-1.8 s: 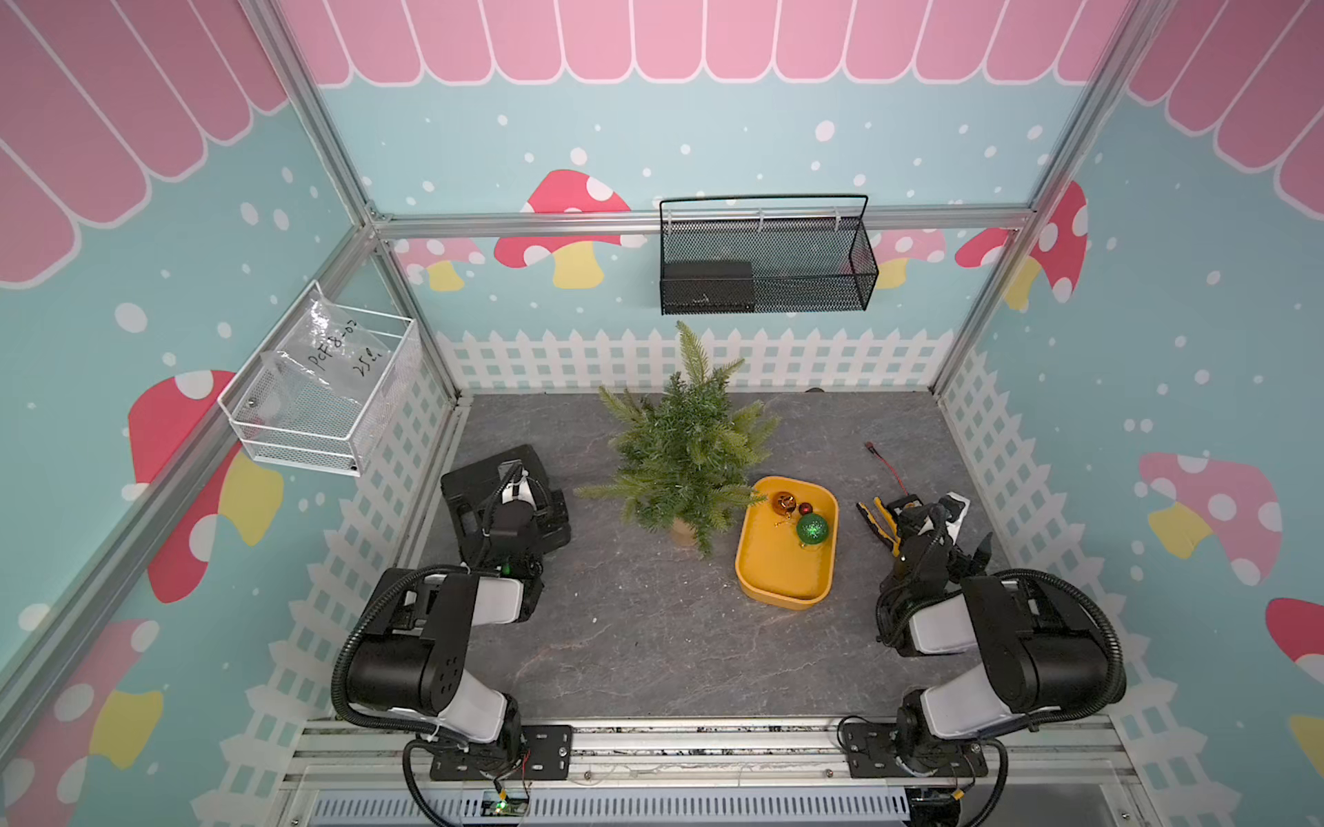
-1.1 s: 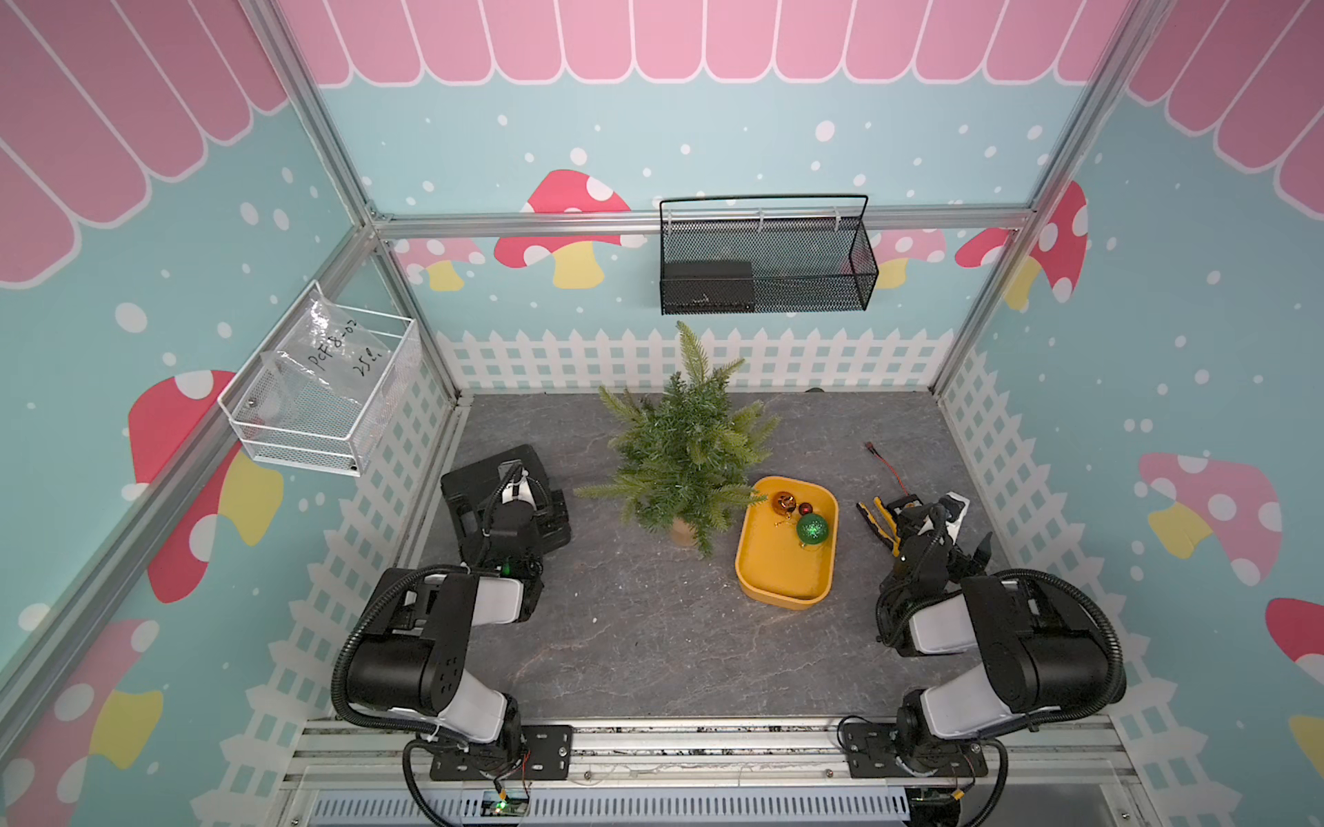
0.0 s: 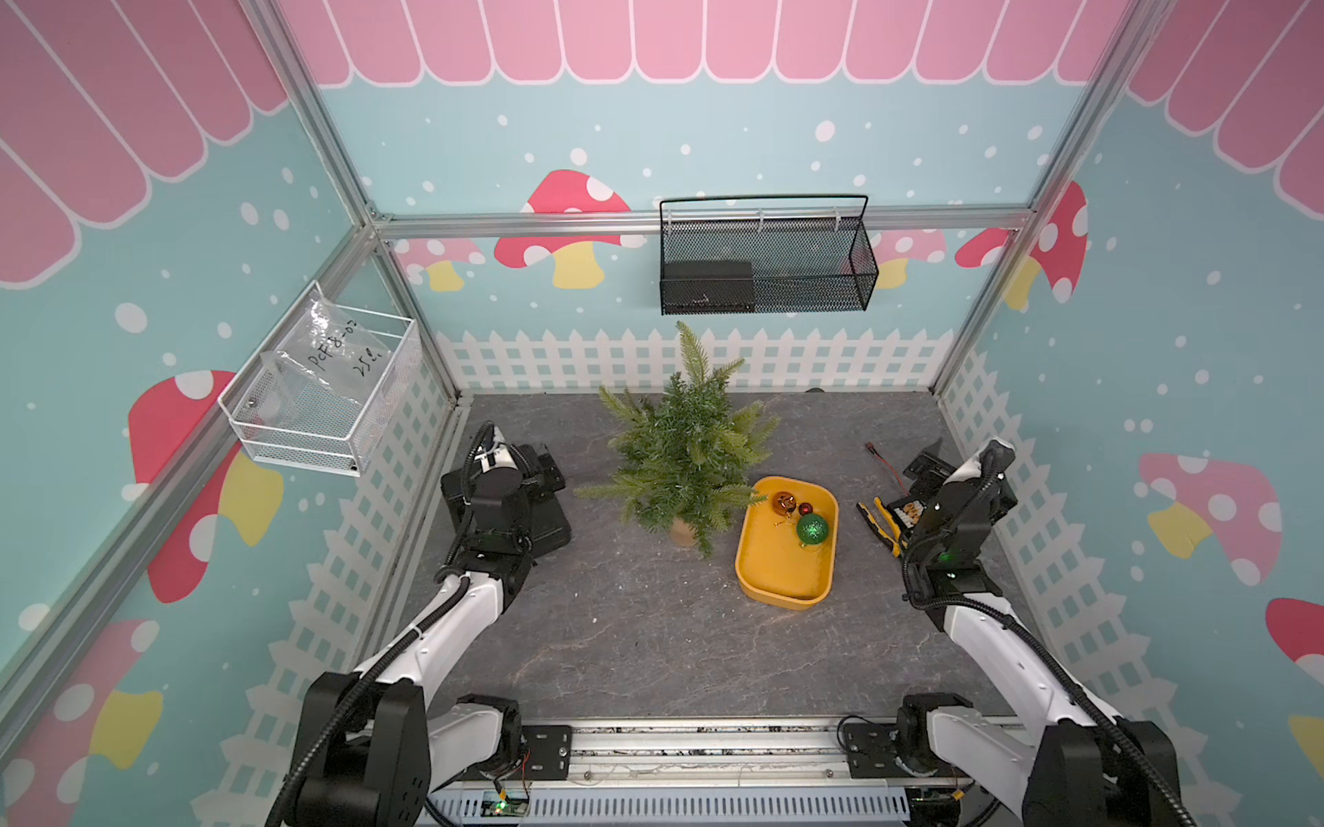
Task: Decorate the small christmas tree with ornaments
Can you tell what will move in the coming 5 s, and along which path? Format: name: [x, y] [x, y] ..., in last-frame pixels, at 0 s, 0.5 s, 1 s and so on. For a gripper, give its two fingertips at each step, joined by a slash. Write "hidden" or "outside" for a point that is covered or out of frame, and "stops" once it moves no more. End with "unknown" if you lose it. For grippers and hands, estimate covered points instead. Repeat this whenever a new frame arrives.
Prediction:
green glitter ball ornament: [811, 529] [811, 529] [811, 529] hidden hidden hidden hidden hidden [838, 403] [821, 388] [806, 381]
robot's left gripper: [494, 464]/[544, 447] [562, 510]/[590, 499] [603, 570]/[632, 564] [613, 576]/[642, 570] [614, 575]/[643, 569] [615, 577]/[643, 571] [617, 578]/[646, 573] [646, 534]/[674, 536] [688, 471]/[715, 475] [718, 434]/[744, 439] [730, 408]/[754, 406]
robot's right gripper: [938, 440]/[994, 472] [855, 454]/[889, 462] [803, 505]/[836, 505] [795, 522]/[828, 522] [786, 523]/[818, 523] [779, 518]/[812, 518] [781, 513]/[809, 514] [805, 469]/[836, 471] [819, 403]/[851, 402] [802, 380]/[829, 376] [787, 373]/[809, 367]

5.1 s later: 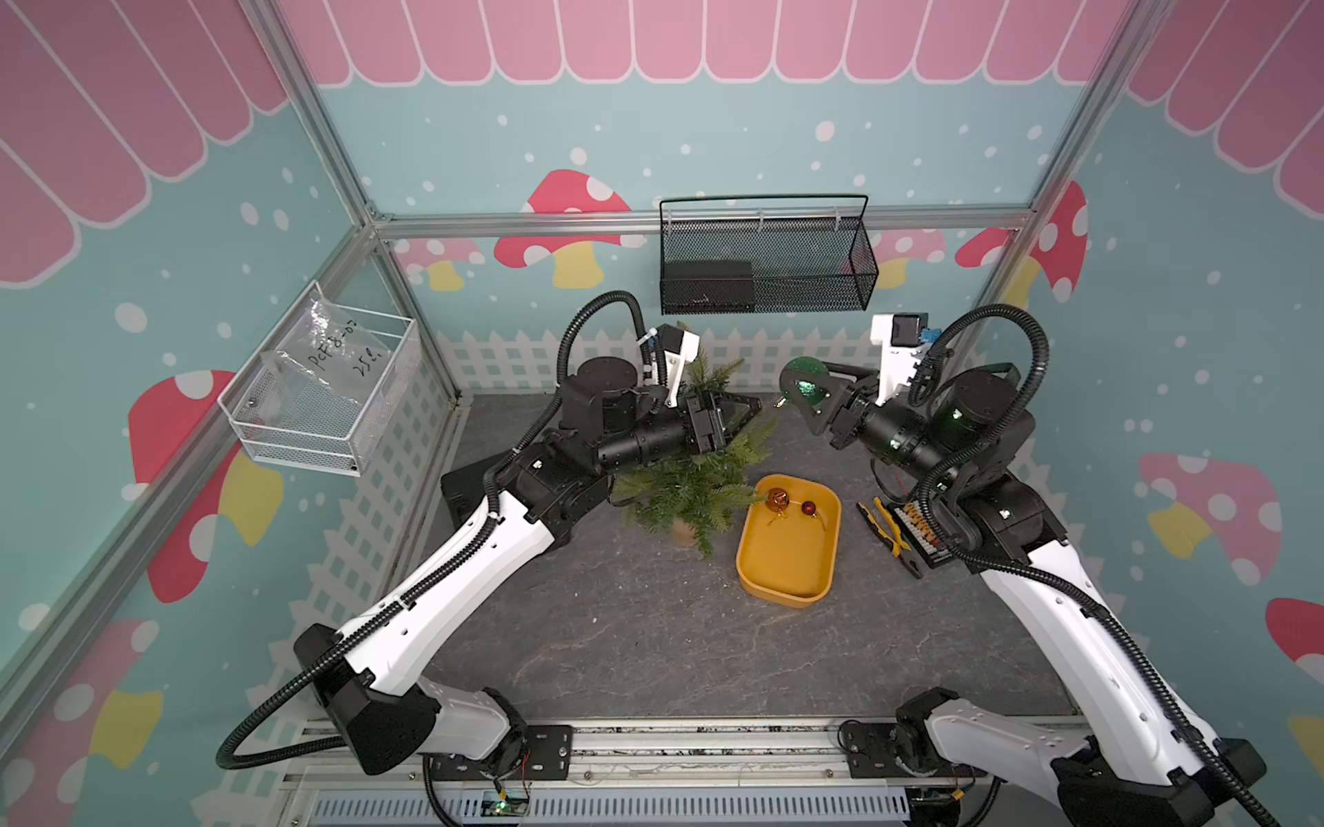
green glitter ball ornament: [803, 380] [803, 387] [803, 390] [796, 392] [791, 398] [789, 396] [784, 395] [786, 408] [786, 411] [790, 417] [790, 427]
robot's left gripper: [736, 408]/[758, 405] [757, 400]/[763, 398] [756, 396]/[756, 396] [748, 402]/[748, 402] [744, 409]/[744, 409] [743, 410]/[743, 410] [743, 410]/[743, 410] [739, 411]/[746, 408] [733, 410]/[745, 405] [740, 418]/[756, 414] [715, 433]/[731, 431]
robot's right gripper: [785, 374]/[806, 367] [783, 382]/[803, 373] [784, 383]/[805, 375] [778, 383]/[801, 378] [772, 392]/[795, 388] [773, 385]/[797, 383] [768, 383]/[792, 381] [768, 400]/[791, 398] [771, 402]/[792, 402] [777, 405]/[795, 407] [782, 414]/[796, 418]

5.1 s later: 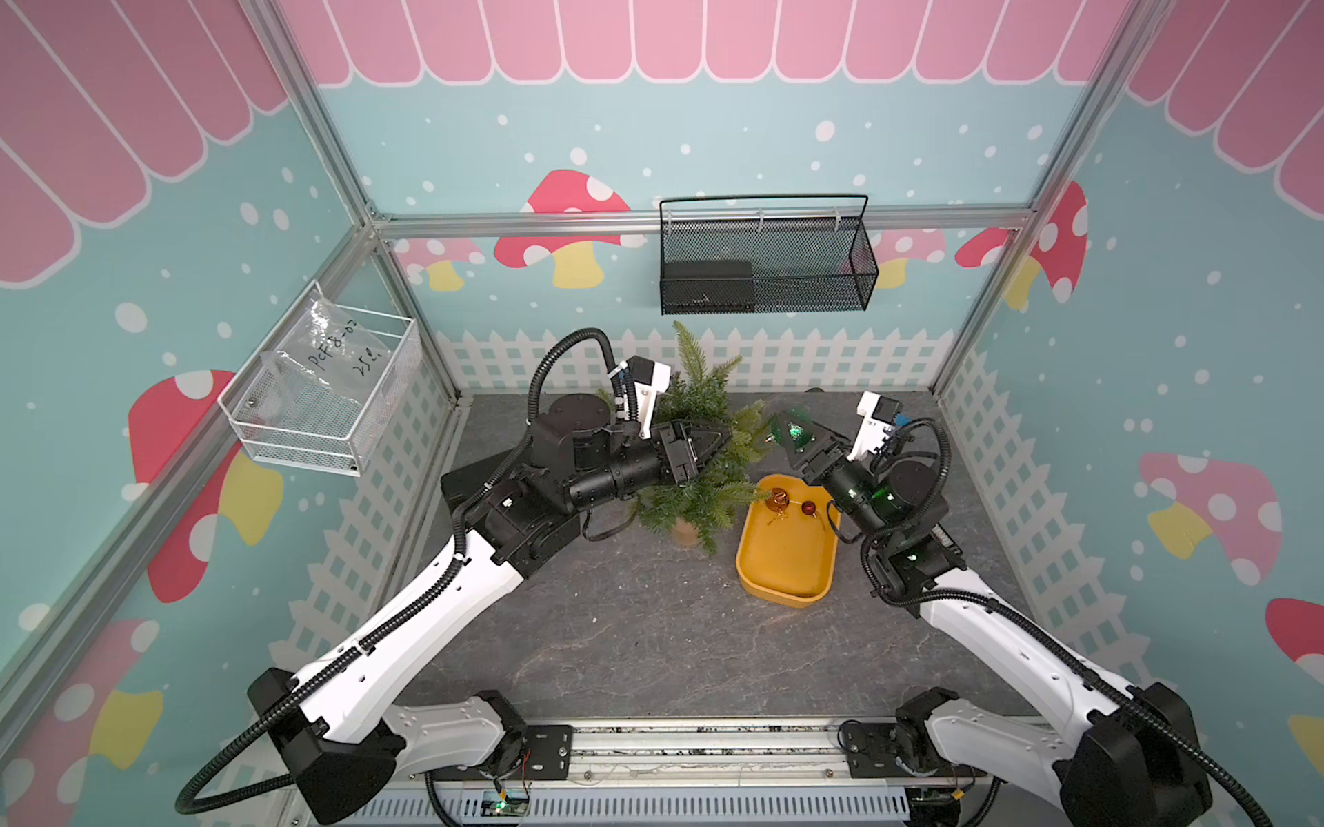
green glitter ball ornament: [790, 428] [759, 459] stops
robot's left gripper: [713, 435]/[729, 433] [705, 448]/[722, 445] [673, 480]/[692, 479] [646, 524]/[667, 523] [643, 546]/[664, 545] [639, 549]/[659, 548] [638, 551]/[659, 549] [637, 550]/[658, 548] [638, 550]/[658, 547] [639, 543]/[659, 541] [651, 496]/[672, 496]
robot's right gripper: [782, 415]/[796, 419] [784, 415]/[795, 421] [786, 434]/[806, 440] [819, 462]/[846, 471] [805, 487]/[831, 491] [804, 497]/[826, 495] [800, 503]/[820, 501] [795, 508]/[814, 507] [797, 506]/[811, 505] [802, 481]/[817, 481] [811, 436]/[826, 437]

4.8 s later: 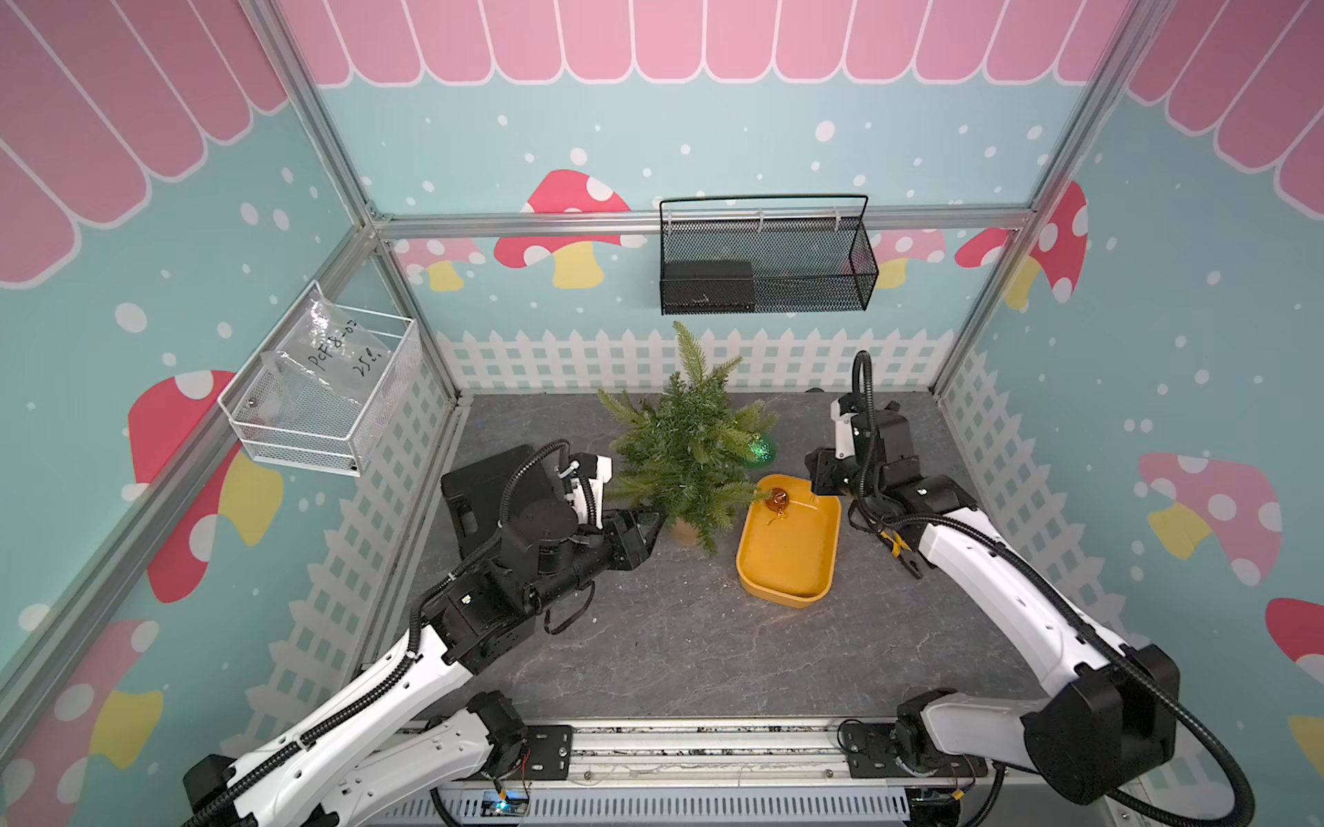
small red ball ornament: hidden [832, 382] [778, 341] [731, 336] [701, 331] [689, 356] [706, 361] [713, 370] [717, 382] stops
robot's left gripper: [645, 511]/[666, 510] [662, 467]/[683, 467] [667, 423]/[684, 422] [673, 411]/[693, 411] [659, 403]/[679, 401] [656, 401]/[674, 397] [666, 404]/[682, 401] [673, 387]/[691, 383] [681, 385]/[695, 382] stops
robot's right gripper: [808, 459]/[823, 459] [820, 372]/[835, 372] [764, 332]/[778, 331] [703, 321]/[716, 319] [686, 323]/[698, 321] [676, 350]/[688, 348] [691, 352]/[704, 349] [696, 364]/[708, 362] [699, 376]/[711, 374] [714, 369]/[726, 367] [711, 380]/[723, 378]

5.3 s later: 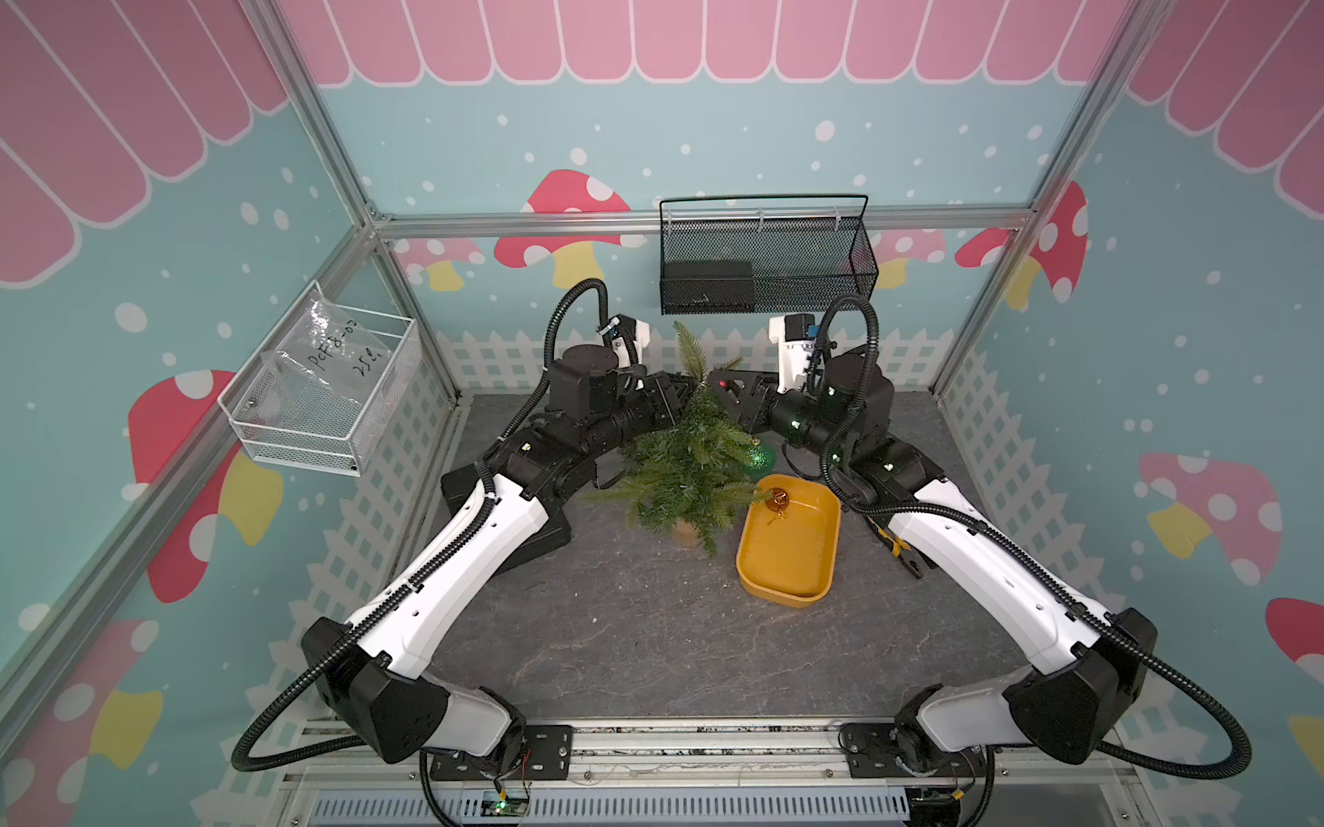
robot's left gripper: [688, 384]/[695, 382] [685, 382]/[699, 379] [689, 378]/[691, 377] [694, 380]/[694, 380] [694, 379]/[694, 379] [685, 379]/[699, 375] [667, 380]/[687, 375] [636, 442]/[657, 437] [630, 509]/[653, 506] [638, 530]/[661, 528] [635, 536]/[659, 533]
robot's right gripper: [711, 376]/[723, 375] [709, 368]/[719, 368] [707, 374]/[718, 374] [707, 385]/[717, 386] [718, 381]/[736, 382] [737, 374]/[753, 376] [794, 397]/[810, 401] [802, 461]/[825, 468] [788, 502]/[817, 505] [775, 492]/[804, 493] [769, 495]/[796, 496]

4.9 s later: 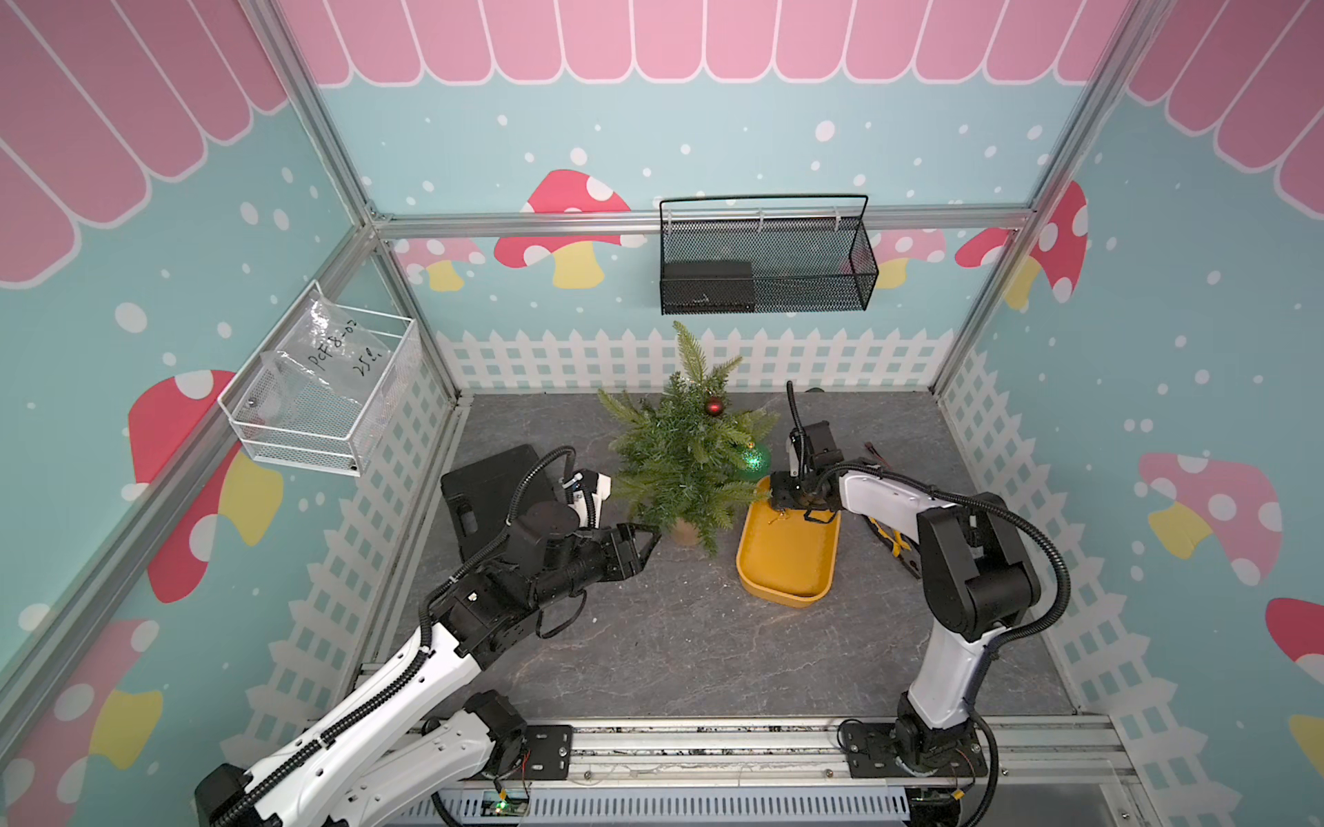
shiny copper ball ornament: hidden hidden hidden [815, 447] [809, 369] [768, 326] [730, 314] stops
robot's left gripper: [636, 535]/[659, 532] [635, 536]/[658, 533] [637, 533]/[659, 530] [646, 494]/[669, 491] [645, 445]/[666, 441] [666, 393]/[684, 389] [693, 382]/[711, 379] [712, 364]/[727, 362] [719, 359]/[727, 358] [725, 361]/[725, 361] [718, 367]/[718, 367]
robot's right gripper: [769, 495]/[797, 496] [766, 496]/[788, 497] [771, 496]/[792, 497] [801, 447]/[824, 449] [815, 347]/[841, 350] [755, 312]/[779, 314] [720, 306]/[741, 310] [717, 298]/[737, 303] [714, 301]/[733, 306] [721, 299]/[739, 304] [716, 312]/[734, 317]

